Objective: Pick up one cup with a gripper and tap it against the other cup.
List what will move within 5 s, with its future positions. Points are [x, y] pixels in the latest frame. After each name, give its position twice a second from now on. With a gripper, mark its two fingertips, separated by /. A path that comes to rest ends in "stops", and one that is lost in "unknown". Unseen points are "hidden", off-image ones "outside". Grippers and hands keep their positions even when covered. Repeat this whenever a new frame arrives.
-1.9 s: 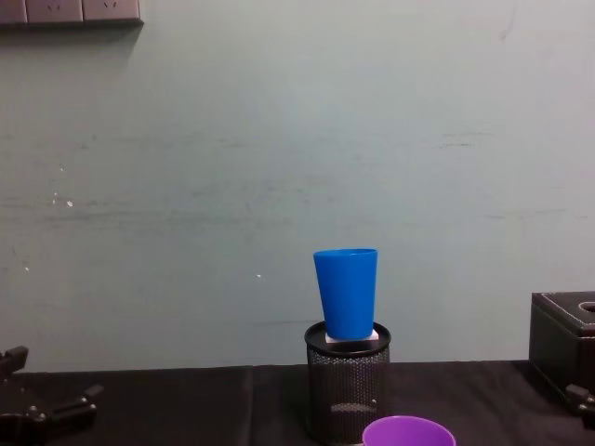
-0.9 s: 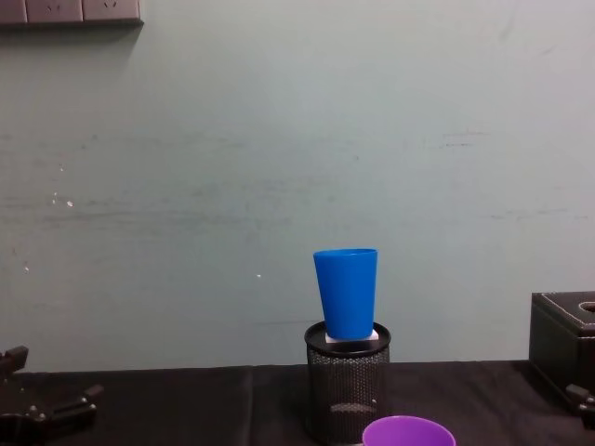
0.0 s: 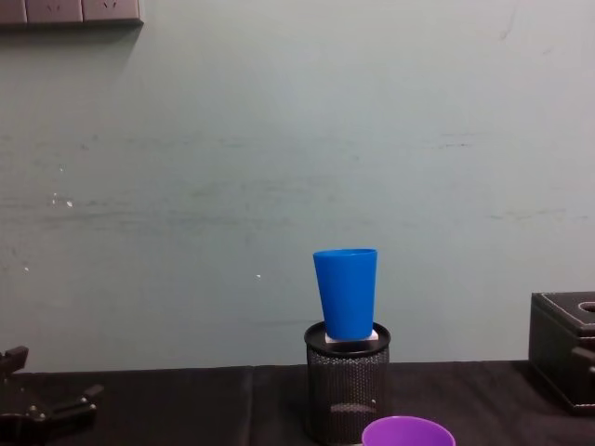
purple plastic cup: [409, 441] [409, 441] [409, 441] [409, 441] [409, 440] [410, 439] [405, 439] [401, 440] [401, 440] [402, 440] [399, 414]
robot's right gripper: [578, 359]/outside outside outside outside/[458, 438] outside/[429, 431] outside/[420, 422] outside/[414, 424] outside/[410, 417] outside/[408, 426] outside/[406, 427] outside/[400, 428]

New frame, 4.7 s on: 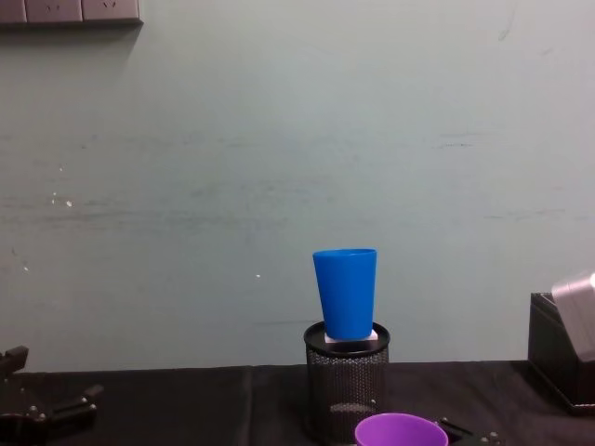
purple plastic cup: [402, 440] [397, 397] [393, 353] [388, 326] [387, 313] stops
robot's right gripper: outside/[402, 429] [352, 427]/[399, 393] [340, 327]/[386, 300] [334, 296]/[382, 275] [334, 280]/[382, 263] stops

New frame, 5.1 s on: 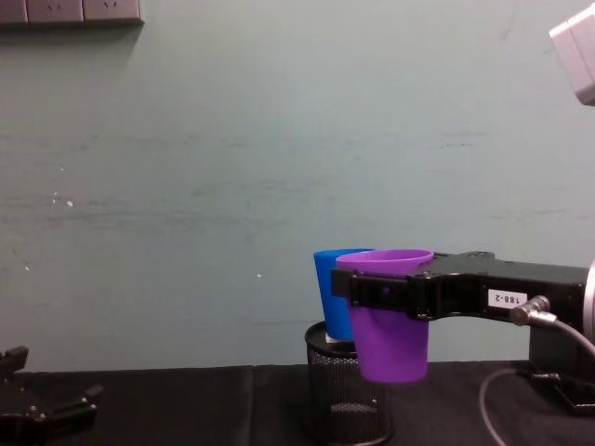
purple plastic cup: [388, 314] [388, 314] [388, 314] [388, 314] [384, 309] [373, 295] [360, 286] [356, 277] [356, 271] [356, 265] [355, 259]
robot's right gripper: [335, 282]/[382, 265] [335, 282]/[382, 265] [335, 282]/[382, 265] [335, 282]/[382, 265] [332, 275]/[380, 260] [328, 262]/[375, 255] [316, 257]/[362, 250] [314, 250]/[360, 242] [318, 240]/[363, 232] [318, 232]/[363, 224] [315, 232]/[360, 225]

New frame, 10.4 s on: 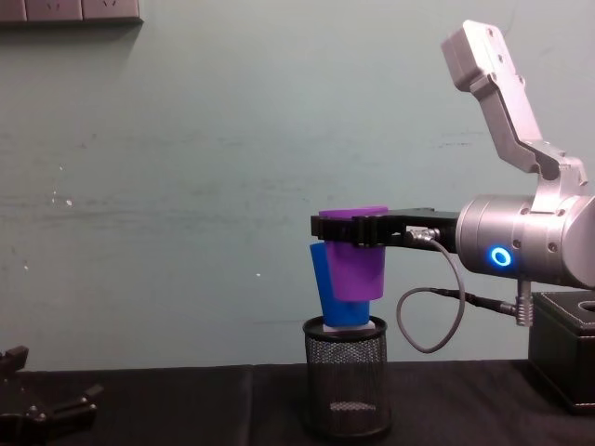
purple plastic cup: [355, 253] [360, 261] [365, 270] [373, 305] [382, 358] [391, 411] [395, 434] [396, 438] stops
robot's right gripper: [316, 227]/[360, 220] [315, 227]/[360, 220] [318, 237]/[364, 229] [323, 253]/[370, 242] [341, 305]/[389, 287] [344, 402]/[395, 372] [348, 440]/[399, 410] outside/[400, 419] outside/[399, 426] outside/[403, 424] outside/[407, 421]

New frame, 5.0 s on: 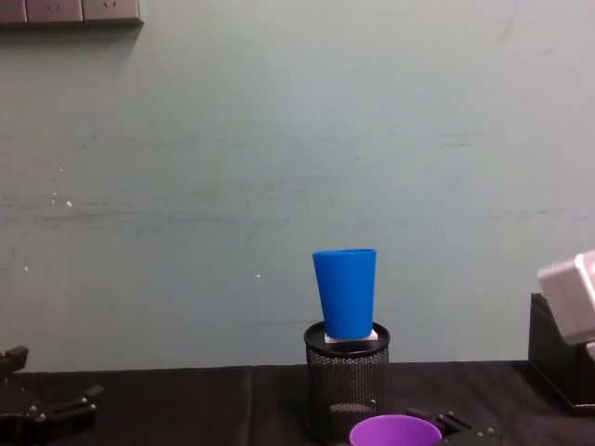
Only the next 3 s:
robot's right gripper: outside/[407, 421] [348, 391]/[417, 358] [429, 300]/[507, 290] [528, 355]/outside [530, 372]/outside stops

